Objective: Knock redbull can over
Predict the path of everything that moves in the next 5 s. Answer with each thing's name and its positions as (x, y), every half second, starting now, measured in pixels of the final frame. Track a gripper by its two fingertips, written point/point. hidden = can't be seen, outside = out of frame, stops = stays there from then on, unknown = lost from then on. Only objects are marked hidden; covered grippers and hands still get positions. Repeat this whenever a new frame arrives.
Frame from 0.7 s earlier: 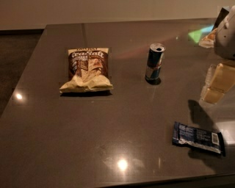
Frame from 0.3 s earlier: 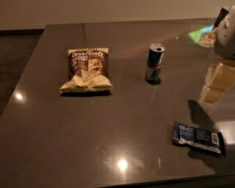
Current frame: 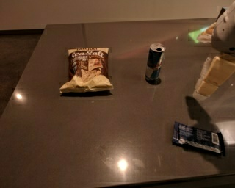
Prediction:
blue and silver Red Bull can: (155, 62) (155, 62) (155, 62) (155, 62) (155, 62) (155, 62) (155, 62) (155, 63) (155, 63) (156, 62) (159, 60)
robot gripper with tan fingers: (198, 97)/(199, 39) (184, 84)/(190, 33) (171, 74)/(181, 30) (166, 68)/(178, 29) (162, 66)/(175, 30) (158, 67)/(170, 33) (153, 70)/(165, 37) (150, 69)/(160, 41) (149, 64)/(155, 48) (151, 61)/(154, 49) (154, 60)/(156, 47)

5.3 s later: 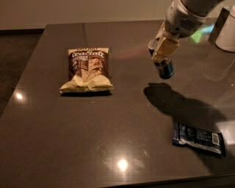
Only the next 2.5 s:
blue and silver Red Bull can: (161, 59) (164, 63) (162, 67) (160, 71) (157, 75) (150, 82)
robot gripper with tan fingers: (156, 60)/(157, 46) (158, 66)/(157, 52) (156, 71)/(155, 56) (154, 76)/(154, 61) (152, 81)/(152, 65) (156, 92)/(153, 60)

